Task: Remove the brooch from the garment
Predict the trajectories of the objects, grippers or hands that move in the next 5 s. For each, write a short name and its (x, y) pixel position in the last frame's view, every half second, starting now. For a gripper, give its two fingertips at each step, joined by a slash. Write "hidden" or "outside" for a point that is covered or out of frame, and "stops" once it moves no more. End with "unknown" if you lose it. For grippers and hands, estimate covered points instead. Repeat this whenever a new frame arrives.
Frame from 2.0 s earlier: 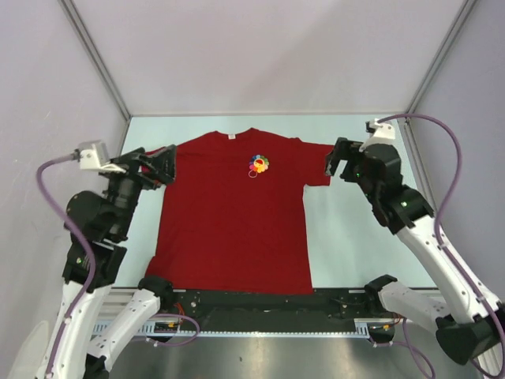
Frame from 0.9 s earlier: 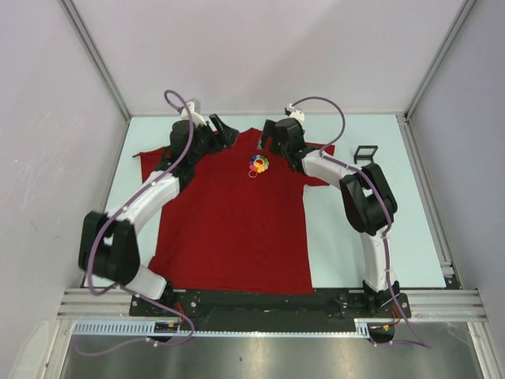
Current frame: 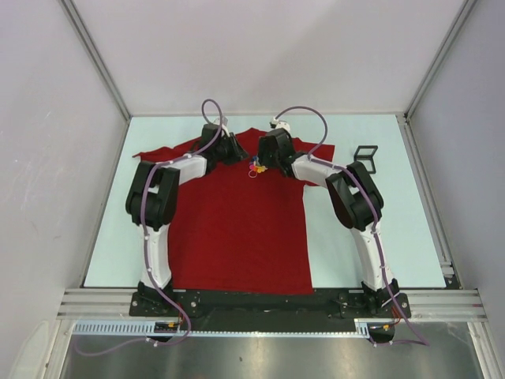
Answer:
robot's left gripper: (245, 157)/(247, 156) (249, 160)/(251, 159) (244, 158)/(253, 156) (250, 156)/(253, 156) (248, 156)/(248, 156) (236, 159)/(236, 159) (237, 162)/(237, 162) (237, 162)/(237, 162) (240, 161)/(240, 161) (246, 159)/(246, 159) (253, 160)/(253, 160)
robot's right gripper: (259, 160)/(272, 161) (263, 159)/(274, 161) (261, 158)/(270, 161) (262, 160)/(271, 162) (259, 163)/(273, 161) (251, 167)/(262, 161) (250, 167)/(261, 161) (255, 163)/(261, 160) (258, 156)/(258, 156) (261, 154)/(261, 154) (265, 153)/(265, 153)

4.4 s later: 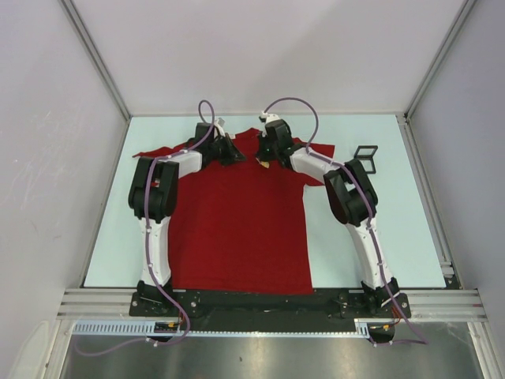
robot's left gripper: (245, 159)/(245, 159) (251, 159)/(251, 159) (259, 162)/(259, 162) (265, 162)/(265, 162) (265, 162)/(265, 162) (266, 163)/(266, 163) (266, 163)/(266, 163) (261, 164)/(261, 164) (263, 163)/(263, 163) stops
robot's right gripper: (260, 155)/(260, 155) (264, 153)/(264, 153) (269, 153)/(269, 153) (270, 154)/(273, 155) (270, 155)/(278, 158) (264, 162)/(275, 164) (269, 163)/(275, 163) (273, 162)/(275, 163) (269, 160)/(274, 161) stops

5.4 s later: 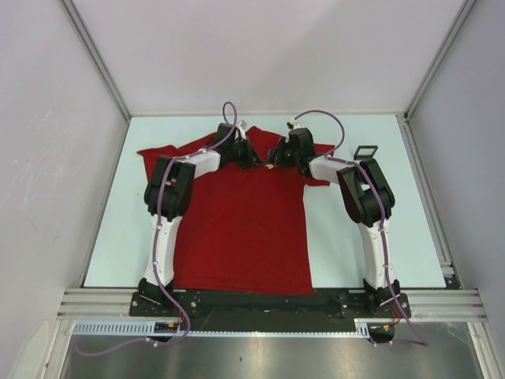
robot's left gripper: (262, 163)/(262, 163) (263, 160)/(264, 160) (265, 157)/(265, 157) (265, 160)/(265, 160) (266, 161)/(266, 161) (266, 161)/(266, 161) (266, 164)/(266, 164) (263, 164)/(264, 164) (264, 163)/(264, 163) (261, 164)/(264, 163) (261, 153)/(262, 153)

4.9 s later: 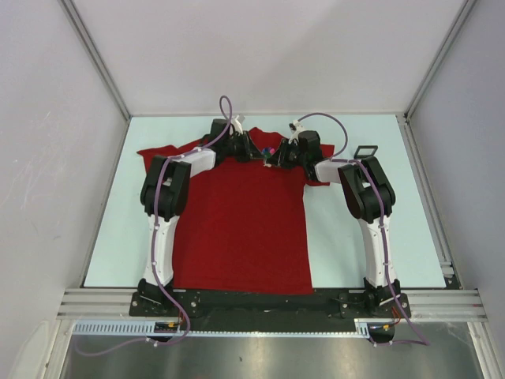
robot's left gripper: (262, 157)/(262, 156) (252, 150)/(260, 147) (260, 155)/(264, 153) (263, 152)/(263, 152) (263, 155)/(263, 155) (263, 155)/(263, 155) (261, 155)/(261, 155) (256, 160)/(261, 160) (259, 163)/(262, 163) stops

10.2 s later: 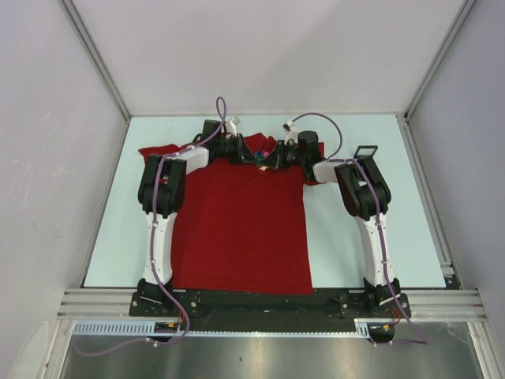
multicoloured flower brooch: (262, 160) (261, 163) hidden hidden hidden (290, 134) (288, 145) stops
robot's left gripper: (257, 161)/(257, 161) (249, 163)/(254, 161) (247, 157)/(250, 155) (246, 158)/(250, 156) (246, 158)/(251, 155) (247, 154)/(252, 152) (267, 155)/(270, 155) (278, 163)/(281, 163) (289, 164)/(291, 164) (290, 163)/(291, 163) (288, 159)/(289, 159)
robot's right gripper: (261, 163)/(261, 163) (262, 165)/(262, 165) (263, 163)/(263, 163) (269, 161)/(269, 161) (276, 161)/(276, 161) (289, 138)/(289, 138) (287, 149)/(287, 149) (289, 144)/(289, 144) (291, 142)/(291, 142) (290, 143)/(290, 143) (287, 145)/(287, 145)

